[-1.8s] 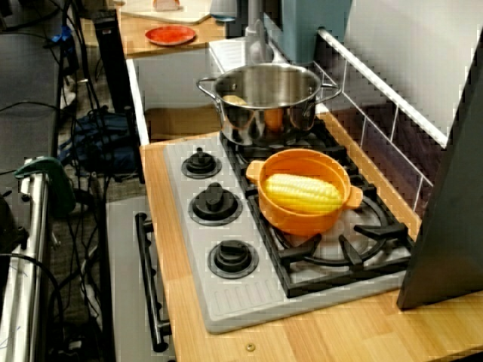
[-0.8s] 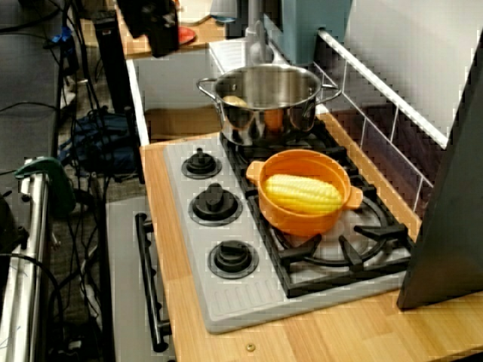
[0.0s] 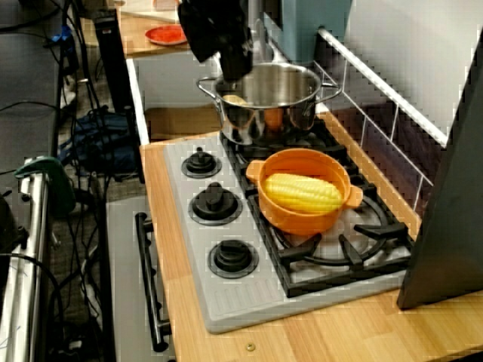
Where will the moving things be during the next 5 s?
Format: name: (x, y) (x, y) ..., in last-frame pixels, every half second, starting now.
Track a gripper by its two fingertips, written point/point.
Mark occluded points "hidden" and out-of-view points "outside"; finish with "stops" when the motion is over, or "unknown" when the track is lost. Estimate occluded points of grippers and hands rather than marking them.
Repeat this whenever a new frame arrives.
orange two-handled pot: (304, 192) (304, 192) (304, 192) (304, 192) (304, 192) (303, 192) (297, 195) (293, 197) (293, 189) (289, 173) (279, 147)
yellow corn cob: (303, 194) (303, 194) (303, 194) (303, 194) (303, 194) (303, 194) (299, 195) (297, 195) (300, 186) (297, 169) (288, 141)
black robot gripper: (204, 60)/(236, 78) (229, 99)/(263, 122) (239, 105)/(276, 126) (249, 109)/(286, 131) (256, 127)/(294, 148) (259, 146)/(298, 166) (250, 157)/(287, 177) (244, 165)/(281, 183) (255, 170)/(271, 178) (256, 160)/(262, 164) (247, 136)/(253, 139)

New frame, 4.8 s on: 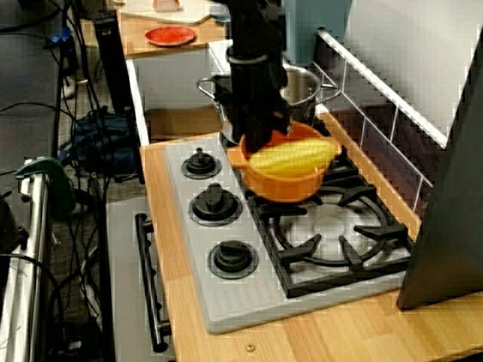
orange two-handled pot: (285, 161) (272, 126) (263, 88) (252, 66) (241, 28) (243, 22) (246, 17) (251, 14) (256, 17) (270, 31) (279, 47)
yellow corn cob: (293, 157) (281, 117) (272, 74) (261, 49) (248, 11) (250, 7) (252, 3) (257, 2) (263, 5) (276, 17) (286, 34)
black robot gripper: (251, 149)/(257, 152) (240, 116)/(246, 119) (230, 80)/(236, 82) (220, 58)/(226, 61) (207, 21)/(213, 23) (210, 16)/(216, 19) (213, 12)/(219, 14) (218, 10)/(224, 12) (223, 13)/(229, 15) (237, 26)/(243, 28) (247, 41)/(253, 43)

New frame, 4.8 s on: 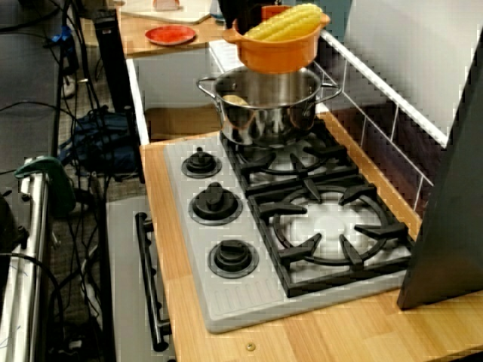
orange two-handled pot: (277, 39) (283, 60) (289, 80) (294, 102) (293, 128) (300, 161) (304, 170) (305, 180) (306, 189) (302, 191) (300, 192)
yellow corn cob: (284, 25) (290, 47) (296, 69) (300, 92) (299, 121) (306, 157) (310, 166) (311, 177) (311, 186) (309, 190) (307, 192)
black robot gripper: (244, 33)/(251, 35) (251, 52)/(257, 54) (257, 70)/(263, 73) (262, 90)/(268, 93) (261, 115)/(267, 118) (269, 147)/(275, 150) (272, 156)/(278, 160) (273, 166)/(279, 170) (275, 174)/(281, 178) (255, 166)/(278, 180) (239, 151)/(273, 170)

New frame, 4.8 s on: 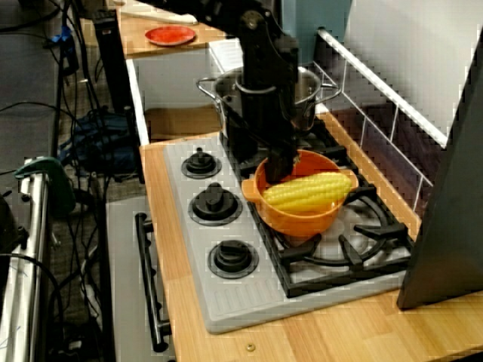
black robot gripper: (243, 161)/(277, 181) (234, 136)/(268, 154) (225, 111)/(259, 128) (217, 87)/(250, 102) (214, 66)/(243, 83) (213, 51)/(239, 68) (212, 42)/(235, 59) (229, 48)/(250, 65) (254, 59)/(272, 78) (256, 70)/(273, 89) (255, 84)/(271, 105)

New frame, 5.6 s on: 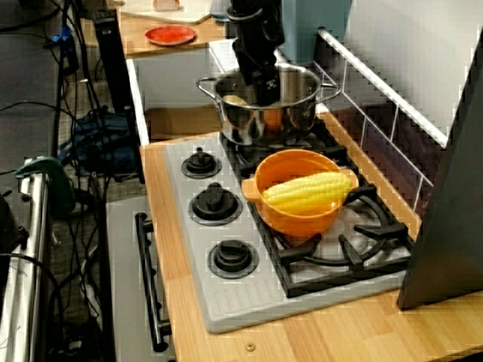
black robot gripper: (251, 84)/(268, 104) (252, 84)/(269, 105) (251, 86)/(268, 107) (247, 81)/(264, 101) (243, 68)/(261, 85) (244, 64)/(263, 81) (246, 70)/(265, 89) (245, 80)/(265, 101) (248, 89)/(270, 113) (259, 114)/(282, 141) (275, 140)/(296, 172)

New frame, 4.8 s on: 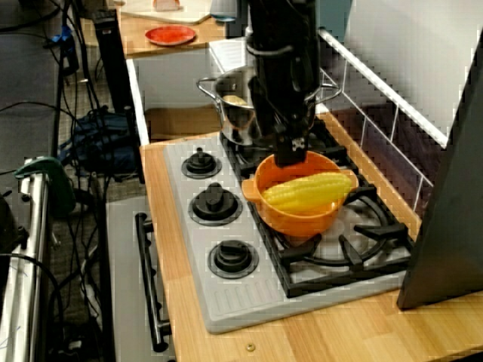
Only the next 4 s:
black robot gripper: (268, 134)/(291, 164) (282, 144)/(302, 177) (277, 137)/(298, 168) (267, 133)/(289, 162) (260, 127)/(282, 155) (261, 126)/(284, 153) (264, 126)/(287, 153) (264, 130)/(287, 157) (262, 137)/(286, 163)

